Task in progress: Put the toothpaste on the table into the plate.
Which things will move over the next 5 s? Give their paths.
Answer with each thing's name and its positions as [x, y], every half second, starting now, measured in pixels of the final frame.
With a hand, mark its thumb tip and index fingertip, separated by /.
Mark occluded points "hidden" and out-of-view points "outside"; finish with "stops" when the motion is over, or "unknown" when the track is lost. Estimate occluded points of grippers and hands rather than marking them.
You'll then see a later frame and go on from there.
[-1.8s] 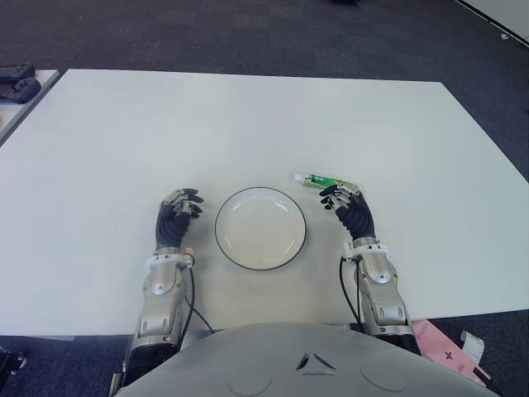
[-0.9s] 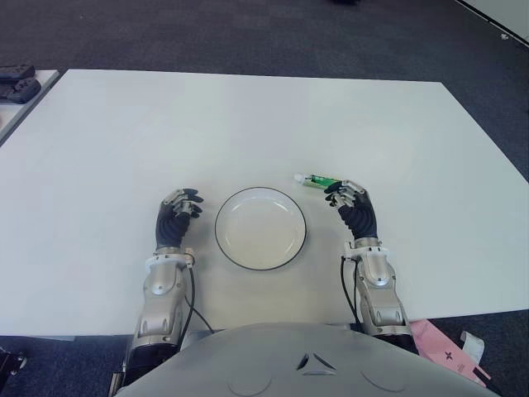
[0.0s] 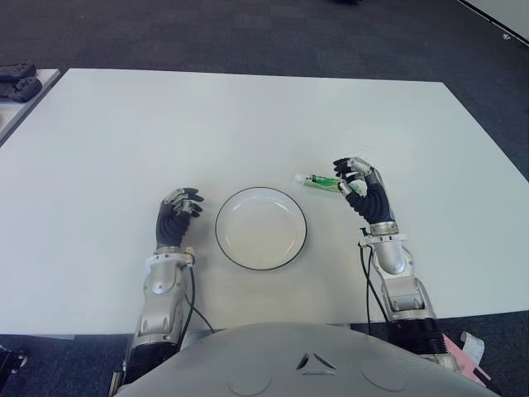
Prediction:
left robot hand: [198, 216]/[203, 199] [198, 215]/[203, 199] [199, 215]/[204, 198] [199, 216]/[204, 200] [198, 217]/[203, 201] [198, 218]/[203, 202] [198, 218]/[203, 202] [197, 220]/[201, 204] [195, 223]/[199, 207] stops
right robot hand: [340, 181]/[333, 163] [329, 165]/[337, 133] [320, 169]/[321, 146] [317, 175]/[316, 153] [317, 182]/[313, 161] [327, 191]/[317, 169] [332, 194]/[323, 173] [335, 198]/[327, 177] [331, 197]/[325, 176] [326, 193]/[323, 172] [323, 188]/[322, 169]

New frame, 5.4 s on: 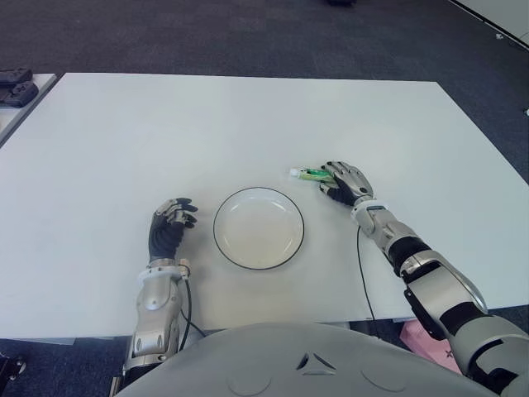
green toothpaste tube: [323, 175] [333, 171] [335, 169] [333, 170] [327, 173] [303, 174] [283, 187] [267, 205] [261, 215] [261, 226] [267, 231]
right robot hand: [321, 185]/[322, 167] [332, 177]/[330, 166] [335, 172]/[332, 164] [333, 174]/[329, 165] [325, 177]/[321, 168] [300, 182]/[294, 168] [286, 194]/[276, 181] [274, 210]/[261, 198] [267, 219]/[250, 207] [262, 238]/[242, 207] [263, 256]/[245, 204]

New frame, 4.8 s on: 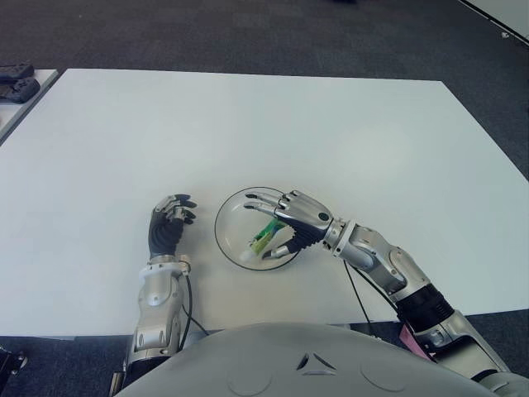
green toothpaste tube: [268, 233] [266, 227] [264, 220] stops
right robot hand: [263, 258]/[244, 206] [263, 253]/[246, 201] [263, 247]/[249, 197] [263, 238]/[253, 188] [266, 226]/[264, 178] [282, 196]/[289, 178] [324, 179]/[312, 177] [334, 184]/[323, 182] [335, 192]/[327, 188] [333, 198]/[325, 195] [330, 202]/[325, 196]

